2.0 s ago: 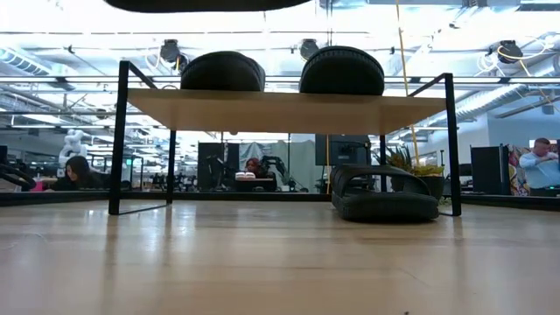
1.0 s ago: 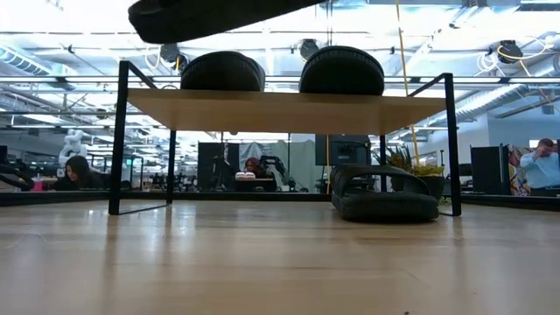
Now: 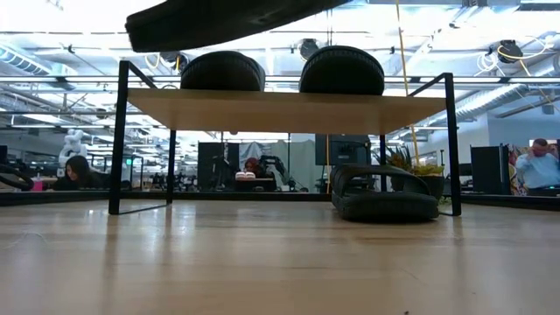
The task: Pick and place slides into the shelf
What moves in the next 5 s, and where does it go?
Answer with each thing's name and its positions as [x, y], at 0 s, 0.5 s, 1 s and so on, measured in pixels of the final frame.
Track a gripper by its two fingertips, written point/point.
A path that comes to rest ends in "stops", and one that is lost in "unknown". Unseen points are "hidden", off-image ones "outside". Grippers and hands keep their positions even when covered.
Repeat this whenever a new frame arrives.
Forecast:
black slide sandal: [238, 11] [245, 14] [238, 9] [233, 8] [223, 7] [192, 4] [176, 3] hidden hidden hidden [236, 2]

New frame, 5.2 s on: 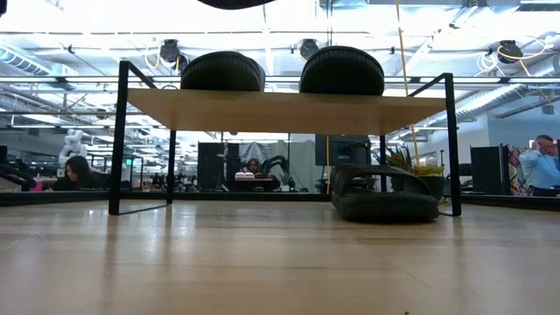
black slide sandal: [236, 2] [252, 5] [321, 56] [316, 63] [290, 56] [272, 87] [265, 134] [261, 160] [254, 173] [247, 183] [242, 194]
robot's right gripper: outside outside [371, 9]/[371, 9] [331, 28]/[331, 28] [308, 23]/[308, 22] [294, 63]/[294, 63] [286, 105]/[286, 105] [284, 131]/[284, 131] [282, 144]/[282, 144] [267, 171]/[269, 166] [261, 190]/[267, 161]

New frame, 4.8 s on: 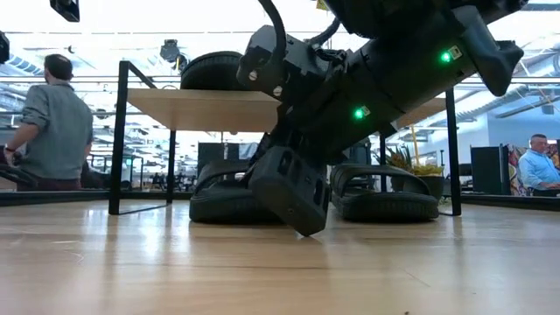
robot's left gripper: outside outside outside outside [164, 55]/[164, 55] [226, 130]/[226, 130] [220, 176]/[220, 176] [227, 206]/[227, 206] [225, 211]/[225, 211] [210, 220]/[210, 220] outside
robot's right gripper: [258, 195]/[265, 176] [276, 139]/[281, 107] outside outside outside outside outside outside outside outside outside

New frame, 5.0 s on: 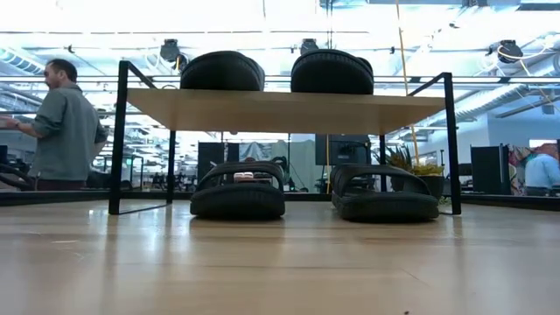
robot's left gripper: outside outside outside outside outside outside [108, 6]/[108, 6] [132, 43]/[132, 43] [136, 60]/[136, 60] [127, 71]/[127, 71] [125, 81]/[125, 81]
robot's right gripper: outside outside outside outside [470, 23]/[470, 23] [466, 18]/[466, 18] [467, 29]/[467, 29] [455, 37]/[455, 37] [447, 58]/[447, 58] [447, 62]/[447, 62] [446, 63]/[446, 63]

